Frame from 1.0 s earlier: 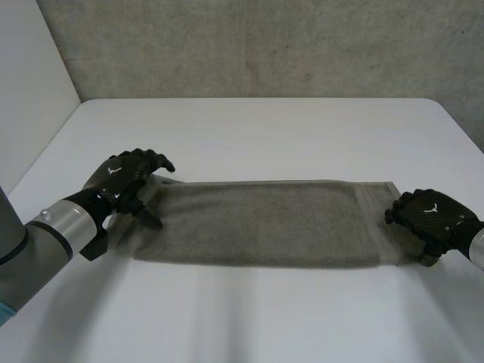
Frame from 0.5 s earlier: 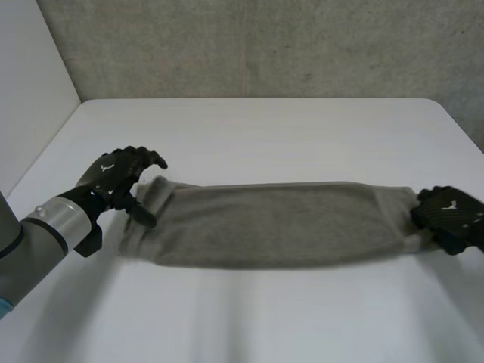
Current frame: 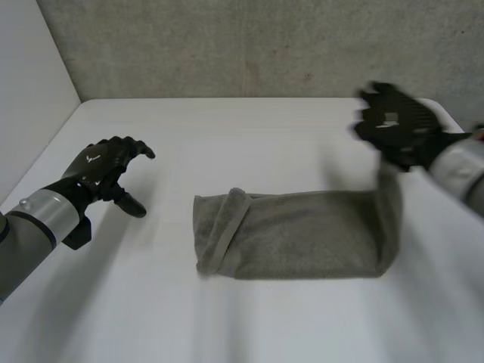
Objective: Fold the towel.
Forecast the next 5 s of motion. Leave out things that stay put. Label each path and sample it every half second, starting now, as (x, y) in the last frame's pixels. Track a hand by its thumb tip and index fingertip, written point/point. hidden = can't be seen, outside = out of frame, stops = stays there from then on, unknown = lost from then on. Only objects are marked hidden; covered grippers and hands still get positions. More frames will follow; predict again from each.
grey towel: (302, 233) (272, 234) (272, 234) (272, 234) (273, 234) (273, 234) (270, 234) (269, 236) (269, 239) (261, 243) (228, 248)
left robot hand: (144, 214)/(154, 157) (145, 207)/(154, 150) (204, 206)/(216, 146) (248, 207)/(262, 146) (234, 219)/(247, 165) (221, 231)/(233, 184) (194, 262)/(207, 202) (199, 219)/(205, 154) (208, 237)/(209, 177) (199, 252)/(194, 195) (130, 190)/(115, 128)
right robot hand: (384, 160)/(355, 132) (199, 268)/(181, 248) (285, 273)/(256, 227) (354, 277)/(316, 210) (359, 279)/(320, 213) (364, 282)/(323, 216) (354, 283)/(314, 228) (351, 269)/(322, 237) (350, 258)/(325, 231) (324, 253)/(303, 229) (216, 260)/(199, 243)

